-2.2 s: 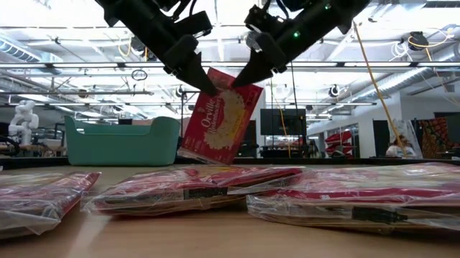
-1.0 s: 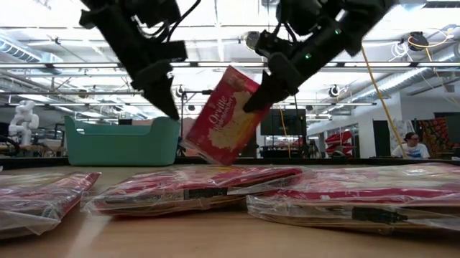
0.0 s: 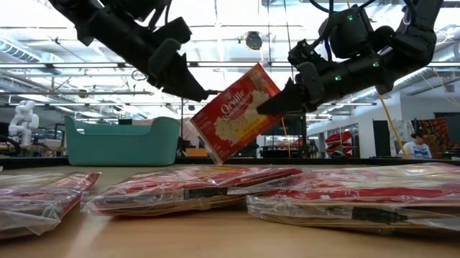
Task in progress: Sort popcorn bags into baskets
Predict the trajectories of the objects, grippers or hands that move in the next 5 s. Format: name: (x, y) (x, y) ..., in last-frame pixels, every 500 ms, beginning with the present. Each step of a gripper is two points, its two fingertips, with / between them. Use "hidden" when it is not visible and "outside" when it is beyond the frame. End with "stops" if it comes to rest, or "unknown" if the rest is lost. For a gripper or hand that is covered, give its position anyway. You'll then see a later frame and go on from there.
red popcorn bag: (239, 114) (242, 118) (243, 118) (244, 119) (245, 119) (253, 122) (250, 118) (219, 100) (156, 90) (135, 104) (133, 124)
robot's left gripper: (202, 100)/(207, 98) (210, 121)/(214, 122) (214, 112)/(217, 113) (213, 122)/(214, 121) (217, 133)/(218, 134) (216, 132)/(216, 132) (219, 125)/(219, 125) (183, 85)/(183, 85) (128, 67)/(128, 68) (110, 89)/(110, 89) (111, 111)/(110, 112)
robot's right gripper: (259, 111)/(259, 111) (261, 116)/(261, 116) (264, 121)/(264, 121) (264, 121)/(264, 121) (264, 121)/(264, 121) (274, 126)/(274, 126) (274, 124)/(274, 124) (280, 131)/(282, 130) stops

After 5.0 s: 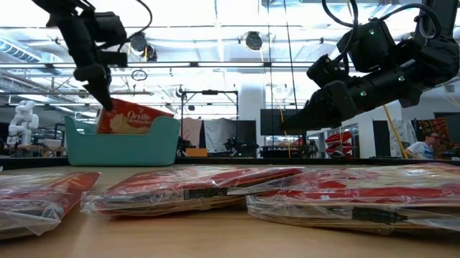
red popcorn bag: (133, 123) (135, 128) hidden hidden hidden hidden (130, 140) (131, 124) (122, 113) (115, 112) (118, 123)
robot's left gripper: (110, 110)/(110, 110) (111, 114)/(112, 116) (115, 118)/(116, 119) (122, 132)/(122, 138) (131, 137)/(131, 145) (128, 138)/(128, 143) (134, 134)/(134, 135) (138, 113)/(138, 113) (126, 94)/(126, 94) (118, 98)/(118, 98) (118, 109)/(118, 109)

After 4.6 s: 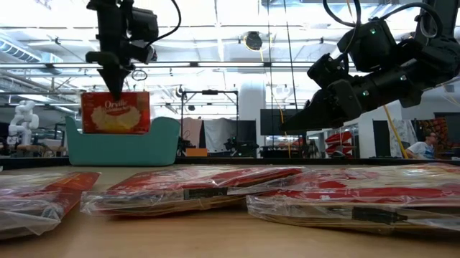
red popcorn bag: (116, 114) (119, 126) (132, 128) (131, 136) (130, 143) (130, 143) (131, 139) (130, 134) (128, 131) hidden hidden
robot's left gripper: (117, 100)/(117, 100) (123, 115)/(122, 114) (135, 114)/(135, 115) (144, 108)/(143, 112) (140, 124)/(142, 127) (133, 132)/(134, 138) (135, 136)/(135, 136) (139, 121)/(139, 122) (136, 129)/(135, 131) (129, 131)/(130, 138) (146, 99)/(148, 100)

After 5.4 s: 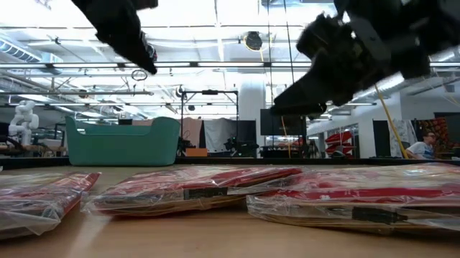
red popcorn bag: (195, 190) (195, 190) (195, 190) (208, 175) (176, 173) (167, 174) (170, 174) (176, 174) (181, 173) (186, 172) (190, 163)
robot's left gripper: (156, 74)/(155, 73) (167, 70)/(162, 62) (163, 158)/(159, 159) (174, 177)/(174, 184) (171, 157)/(172, 164) (146, 140)/(146, 140) (152, 176)/(153, 177) (153, 177)/(153, 179) (154, 175)/(153, 179) stops
robot's right gripper: (279, 105)/(274, 114) (262, 90)/(257, 98) (231, 138)/(227, 147) (230, 168)/(229, 174) (237, 164)/(237, 168) (207, 132)/(212, 140) (205, 151)/(213, 163) (203, 144)/(205, 155) (207, 147)/(207, 147) (235, 150)/(235, 151) (235, 159)/(242, 173)

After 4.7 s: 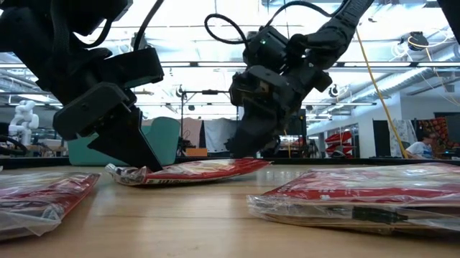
red popcorn bag: (188, 172) (191, 157) (195, 142) (198, 127) (218, 114) (244, 101) (259, 82) (264, 64) (264, 59) (259, 59) (231, 69)
robot's left gripper: (154, 173)/(154, 178) (156, 171)/(156, 176) (160, 116)/(160, 117) (172, 83)/(176, 79) (194, 83)/(206, 74) (200, 96)/(208, 91) (216, 73)/(222, 67) (214, 71)/(220, 66) (225, 59)/(232, 51) (234, 51)/(235, 51) (189, 51)/(190, 50)
robot's right gripper: (236, 152)/(237, 159) (228, 158)/(233, 175) (216, 151)/(216, 152) (223, 108)/(223, 108) (243, 94)/(243, 94) (262, 102)/(262, 102) (286, 68)/(286, 68) (286, 59)/(286, 59) (286, 55)/(286, 56) (286, 52)/(286, 52) (284, 74)/(286, 77)

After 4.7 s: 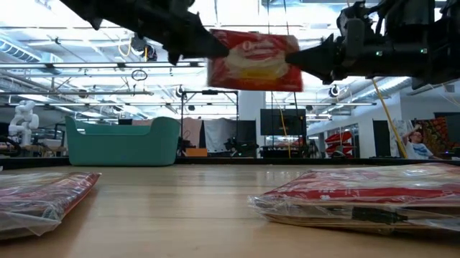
red popcorn bag: (255, 61) (215, 75) (174, 89) (134, 103) (133, 121) (131, 137) hidden hidden hidden hidden hidden
robot's left gripper: (227, 54)/(228, 53) (152, 57)/(153, 56) (119, 64)/(120, 64) (123, 92)/(123, 91) (123, 114)/(125, 113) (111, 117)/(119, 118) (131, 113)/(138, 112) (142, 133)/(146, 134) (137, 128)/(140, 129) (151, 91)/(153, 89) (167, 68)/(168, 66)
robot's right gripper: (285, 59)/(285, 60) (283, 79)/(287, 81) (284, 89)/(286, 92) (284, 88)/(286, 91) (284, 89)/(286, 92) (284, 92)/(287, 95) (284, 92)/(287, 95) (285, 93)/(287, 97) (285, 94)/(287, 97) (285, 91)/(286, 96) (287, 90)/(284, 98)

